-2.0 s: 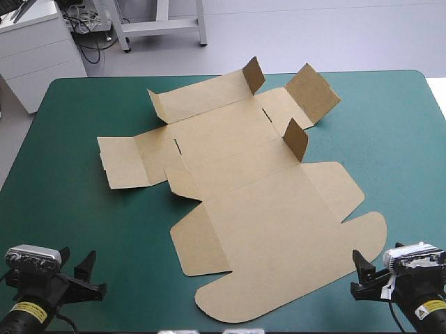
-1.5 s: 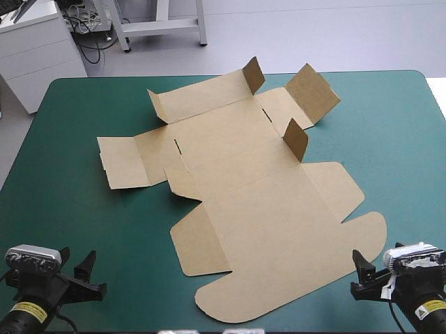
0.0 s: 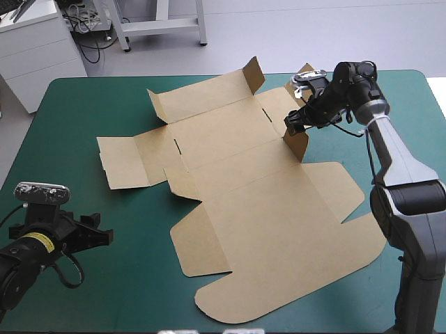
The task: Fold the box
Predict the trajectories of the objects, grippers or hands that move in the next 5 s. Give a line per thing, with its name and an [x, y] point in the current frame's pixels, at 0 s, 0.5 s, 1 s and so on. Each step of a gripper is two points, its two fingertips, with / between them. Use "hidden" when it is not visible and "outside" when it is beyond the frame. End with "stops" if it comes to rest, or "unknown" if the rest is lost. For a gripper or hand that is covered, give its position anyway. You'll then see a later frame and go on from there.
brown cardboard box: [254, 193] [254, 193] [254, 194] [258, 196] [260, 198] [258, 197] [261, 199] [265, 205] stops
left gripper: [72, 212]/[98, 214] [72, 212]/[98, 214] [71, 213]/[98, 215] [61, 221]/[87, 223] [56, 223]/[83, 226] [56, 224]/[83, 228] [56, 226]/[82, 230] [58, 228]/[83, 232] [76, 220]/[99, 224] [109, 201]/[121, 205] [127, 224]/[120, 232]
right gripper: [291, 134]/[296, 117] [289, 138]/[301, 129] [292, 139]/[297, 135] [288, 141]/[293, 137] [282, 139]/[285, 135] [268, 132]/[269, 127] [268, 137]/[267, 130] [261, 137]/[260, 124] [271, 121]/[267, 104] [305, 125]/[296, 102] [321, 178]/[313, 150]

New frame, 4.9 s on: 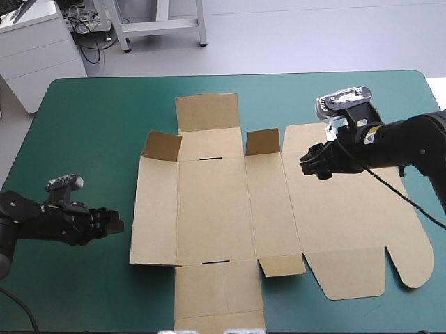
brown cardboard box: [266, 206] [266, 206] [266, 206] [266, 206] [267, 206] [262, 205] [251, 200] [235, 191] [239, 198] [256, 213] [261, 218]
left gripper: [123, 223]/[117, 231] [137, 228]/[131, 234] [152, 230]/[146, 236] [165, 228]/[161, 233] [167, 224]/[164, 228] [157, 200]/[155, 204] [158, 164]/[157, 168] [174, 116]/[173, 120] [197, 108]/[196, 113] [225, 123]/[223, 129] [234, 128]/[232, 134]
right gripper: [321, 178]/[312, 150] [322, 179]/[314, 150] [323, 180]/[314, 150] [323, 181]/[314, 150] [323, 181]/[314, 150] [325, 182]/[316, 151] [327, 181]/[318, 151] [331, 180]/[322, 149] [354, 162]/[349, 133] [388, 135]/[388, 109] [386, 121]/[389, 101]

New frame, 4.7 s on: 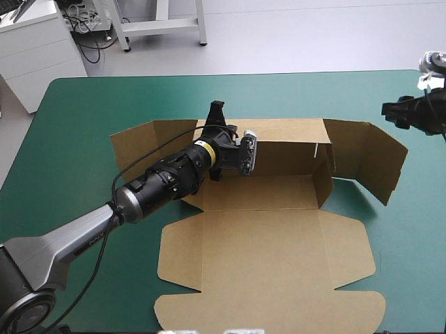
left gripper: [234, 128]/[232, 134] [234, 128]/[232, 134] [235, 129]/[233, 134] [235, 129]/[233, 134] [236, 128]/[233, 134] [236, 128]/[233, 133] [236, 128]/[233, 133] [236, 127]/[233, 133] [237, 126]/[235, 132] [239, 125]/[237, 131] [246, 123]/[242, 136]
right gripper: [399, 126]/[401, 101] [380, 118]/[383, 102] [361, 111]/[365, 103] [353, 110]/[357, 105] [350, 125]/[355, 122] [343, 140]/[346, 136] [332, 156]/[333, 152] [321, 173]/[321, 168] [318, 172]/[317, 168] stops

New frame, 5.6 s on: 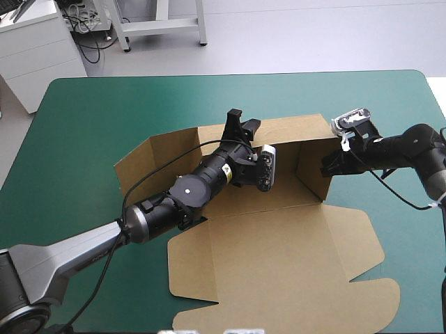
brown cardboard box: [263, 221] [265, 222] [265, 222] [265, 222] [267, 220] [269, 216] [272, 212] [275, 209] [281, 205] [279, 198] [279, 198]
left gripper: [259, 121]/[251, 148] [284, 140]/[273, 169] [220, 114]/[240, 131] [127, 81]/[153, 84] [65, 122]/[78, 123] [67, 161]/[72, 162] [68, 169]/[72, 170] [69, 171]/[73, 172] [70, 173]/[74, 173] stops
right gripper: [323, 173]/[323, 161] [322, 167]/[324, 161] [322, 167]/[324, 161] [322, 166]/[324, 160] [324, 164]/[326, 159] [328, 157]/[331, 153] [331, 150]/[335, 148] [331, 143]/[337, 141] [318, 129]/[330, 128] [315, 112]/[326, 112] [313, 124]/[330, 123]

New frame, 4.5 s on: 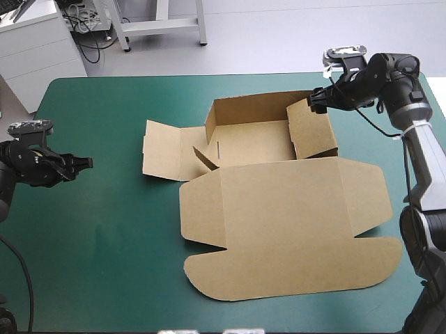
brown cardboard box: [279, 198] [279, 198] [279, 198] [278, 189] [272, 158] [262, 146] [262, 145] [262, 144] [269, 145] stops
left gripper: [70, 173]/[74, 173] [71, 173]/[76, 174] [73, 173]/[77, 174] [73, 172]/[77, 173] [84, 168]/[87, 170] [117, 158]/[117, 162] [130, 133]/[130, 137] [144, 108]/[144, 113] [166, 77]/[167, 82] [179, 71]/[180, 76] [185, 70]/[185, 75]
right gripper: [315, 112]/[325, 111] [313, 124]/[330, 123] [312, 135]/[334, 134] [324, 125]/[331, 122] [335, 90]/[340, 88] [342, 81]/[347, 77] [342, 80]/[347, 77] [342, 79]/[347, 76] [341, 80]/[346, 77] stops

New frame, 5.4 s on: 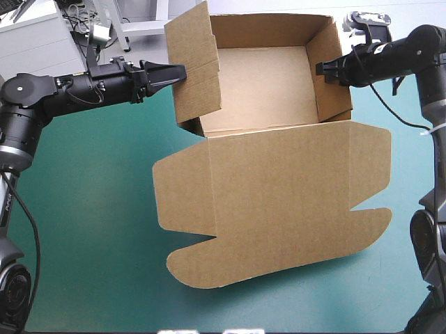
brown cardboard box: [264, 146] [260, 154] [256, 162] [246, 174] [243, 185] [243, 191] [242, 195] stops
left gripper: [185, 70]/[185, 75] [195, 85]/[186, 89] [204, 100]/[187, 104] [195, 112]/[179, 115] [191, 124]/[179, 125] [193, 129]/[180, 131] [195, 133]/[180, 134] [197, 136]/[179, 137] [177, 131]/[168, 132] [145, 122]/[152, 123] [113, 113]/[135, 114]
right gripper: [337, 82]/[341, 79] [324, 88]/[330, 86] [312, 95]/[318, 93] [300, 110]/[306, 109] [296, 123]/[302, 122] [292, 129]/[302, 128] [287, 133]/[303, 131] [282, 136]/[304, 134] [284, 128]/[305, 127] [291, 115]/[306, 112] [298, 101]/[308, 98]

